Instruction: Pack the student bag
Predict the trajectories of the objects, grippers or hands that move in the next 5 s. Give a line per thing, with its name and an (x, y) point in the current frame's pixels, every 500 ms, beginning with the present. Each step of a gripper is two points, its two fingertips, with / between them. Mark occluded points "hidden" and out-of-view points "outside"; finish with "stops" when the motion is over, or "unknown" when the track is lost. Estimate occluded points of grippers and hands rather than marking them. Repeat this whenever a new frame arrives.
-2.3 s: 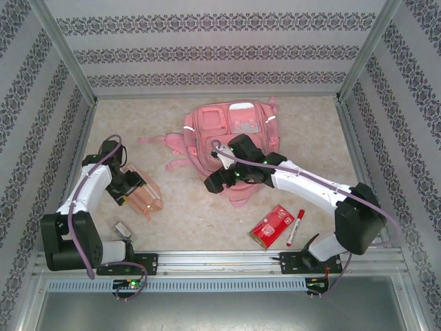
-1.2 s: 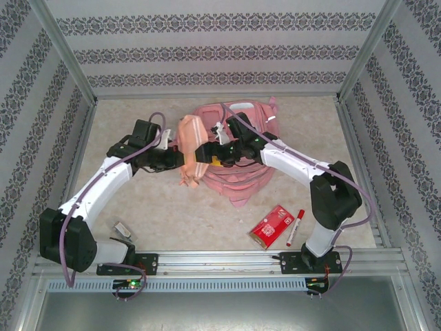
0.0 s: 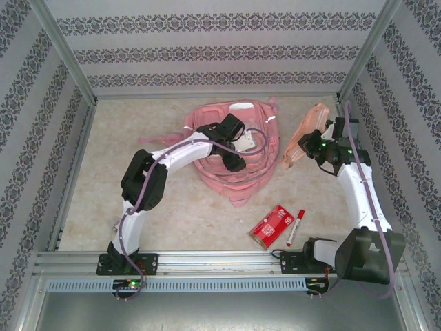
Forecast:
pink backpack: (232, 147) (235, 142) (236, 142) (238, 143) (238, 143) (235, 142) (220, 135) (213, 135) stops
peach striped pencil case: (306, 134) (278, 155) hidden hidden hidden hidden hidden hidden hidden hidden hidden
flat red box: (271, 226) (271, 226) (271, 226) (271, 226) (271, 226) (271, 226) (270, 224) (258, 206) (252, 198) (252, 198) (256, 189)
robot's left gripper: (234, 151)/(240, 166) (240, 133)/(240, 133) (242, 110)/(242, 111) (245, 113)/(245, 113) (245, 111)/(245, 111) (245, 123)/(245, 123) (222, 146)/(223, 147) (218, 153)/(229, 158) (238, 196)/(243, 199) (241, 197)/(242, 197) (240, 196)/(241, 196)
robot's right gripper: (299, 143)/(299, 143) (274, 162)/(274, 163) (246, 152)/(247, 152) (225, 121)/(225, 124) (234, 128)/(236, 144) (252, 169)/(261, 184) (258, 212)/(268, 220) (244, 181)/(252, 190) (261, 198)/(267, 205) (259, 197)/(264, 204) (251, 193)/(253, 196)

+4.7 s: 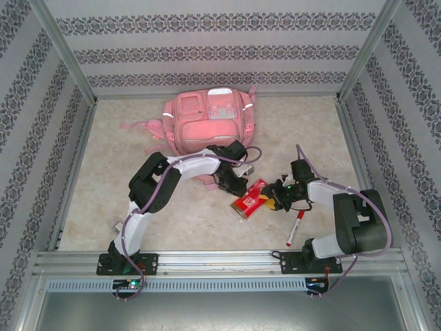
pink backpack: (209, 134) (209, 134) (209, 134) (210, 134) (212, 132) (219, 138) (222, 140) (224, 139) (225, 140) (228, 140) (233, 142)
flat red box: (252, 199) (260, 180) (269, 161) (272, 149) (257, 143) (228, 138) (226, 125) hidden (228, 121) hidden hidden
robot's left gripper: (241, 197)/(241, 197) (239, 194)/(242, 194) (225, 123)/(236, 132) (208, 140)/(216, 153) (213, 127)/(213, 127) (220, 104)/(220, 104) (224, 107)/(224, 107) (225, 107)/(225, 107) (228, 111)/(229, 111) (235, 123)/(242, 128) (192, 120)/(202, 123)
robot's right gripper: (258, 197)/(262, 202) (249, 191)/(249, 191) (273, 154)/(273, 154) (274, 150)/(274, 150) (262, 146)/(262, 146) (227, 139)/(227, 139) (224, 123)/(224, 123) (220, 118)/(222, 128) (228, 131)/(233, 143) (261, 173)/(268, 181) (238, 153)/(246, 157)

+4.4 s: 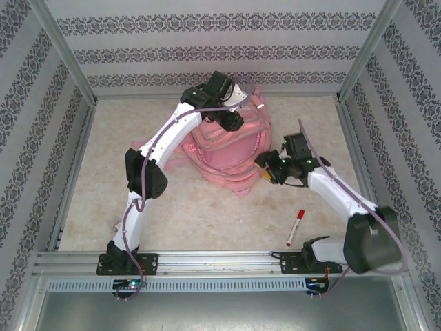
pink backpack: (227, 140) (232, 142) (237, 144) (241, 146) (239, 146) (239, 147) (240, 149) (239, 150) (235, 148) (230, 147) (220, 142)
robot's left gripper: (235, 122)/(239, 125) (201, 124)/(211, 128) (189, 132)/(197, 134) (208, 162)/(216, 167) (212, 155)/(215, 170) (215, 162)/(215, 164) (219, 168)/(219, 168) (224, 168)/(224, 168) (221, 169)/(221, 169) (212, 164)/(212, 164) (196, 154)/(200, 161)
robot's right gripper: (255, 163)/(262, 173) (244, 159)/(252, 164) (238, 149)/(245, 152) (249, 126)/(256, 129) (252, 146)/(260, 150) (248, 156)/(256, 159) (229, 175)/(238, 179) (231, 176)/(236, 179) (238, 177)/(238, 177) (261, 171)/(261, 171) (261, 171)/(265, 174)

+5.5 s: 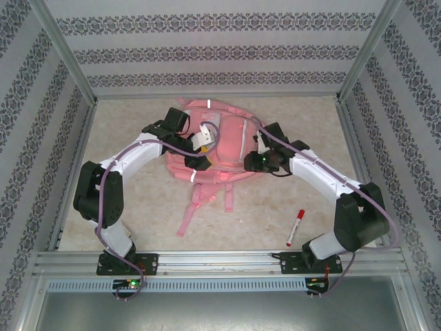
pink backpack: (220, 142) (220, 142) (220, 142) (220, 142) (218, 144) (209, 149) (203, 154) (203, 154) (203, 154) (206, 146) (214, 140)
robot's left gripper: (210, 153)/(212, 165) (208, 156)/(210, 168) (217, 160)/(218, 172) (221, 159)/(222, 171) (208, 158)/(208, 158) (178, 128)/(187, 136) (196, 169)/(199, 187) (208, 177)/(208, 177) (204, 174)/(204, 175) (189, 159)/(190, 163) (191, 150)/(192, 165)
robot's right gripper: (248, 166)/(256, 166) (246, 172)/(254, 171) (249, 173)/(256, 173) (255, 172)/(255, 172) (268, 163)/(268, 163) (230, 175)/(230, 175) (216, 180)/(216, 180) (219, 176)/(219, 176) (243, 163)/(243, 163) (244, 156)/(244, 156) (225, 164)/(225, 164)

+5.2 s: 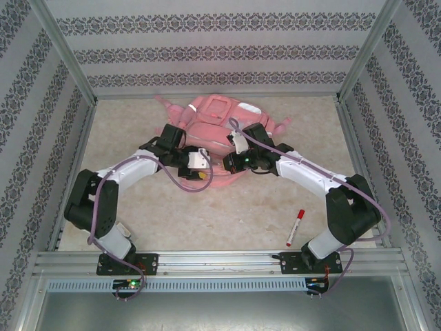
pink backpack: (218, 139) (217, 142) (215, 146) (214, 149) (214, 153) (213, 154) (213, 157) (213, 157) (213, 157) (216, 157) (220, 156)
robot's left gripper: (206, 159)/(205, 175) (210, 162)/(210, 163) (205, 168)/(205, 168) (205, 174)/(203, 181) (209, 158)/(207, 172) (204, 172)/(204, 172) (206, 168)/(206, 169) (207, 169)/(207, 170) (208, 167)/(208, 168) (210, 166)/(210, 166) (213, 167)/(213, 167)
robot's right gripper: (223, 165)/(223, 165) (224, 167)/(224, 167) (257, 154)/(257, 154) (263, 140)/(270, 140) (250, 144)/(258, 140) (244, 156)/(248, 148) (243, 166)/(244, 155) (237, 170)/(237, 159) (236, 169)/(236, 169) (236, 172)/(236, 172) (225, 182)/(225, 182)

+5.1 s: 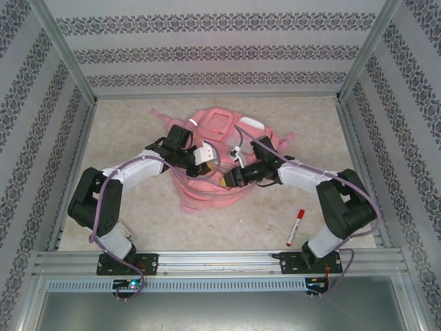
pink backpack: (221, 156) (221, 156) (221, 156) (220, 155) (219, 154) (218, 154) (218, 154) (220, 156) (224, 158) (228, 160) (233, 163)
robot's left gripper: (213, 168)/(213, 168) (205, 156)/(210, 166) (215, 179)/(223, 184) (211, 178)/(220, 185) (211, 171)/(221, 178) (206, 179)/(216, 188) (209, 181)/(209, 181) (202, 182)/(202, 182) (190, 172)/(190, 172) (198, 177)/(198, 177) (182, 167)/(182, 167)
robot's right gripper: (221, 184)/(221, 183) (223, 188)/(226, 184) (229, 183)/(228, 170) (226, 177)/(226, 177) (222, 176)/(222, 176) (219, 175)/(219, 175) (217, 175)/(217, 175) (222, 177)/(222, 177) (235, 178)/(235, 173) (211, 182)/(211, 170) (227, 177)/(227, 176)

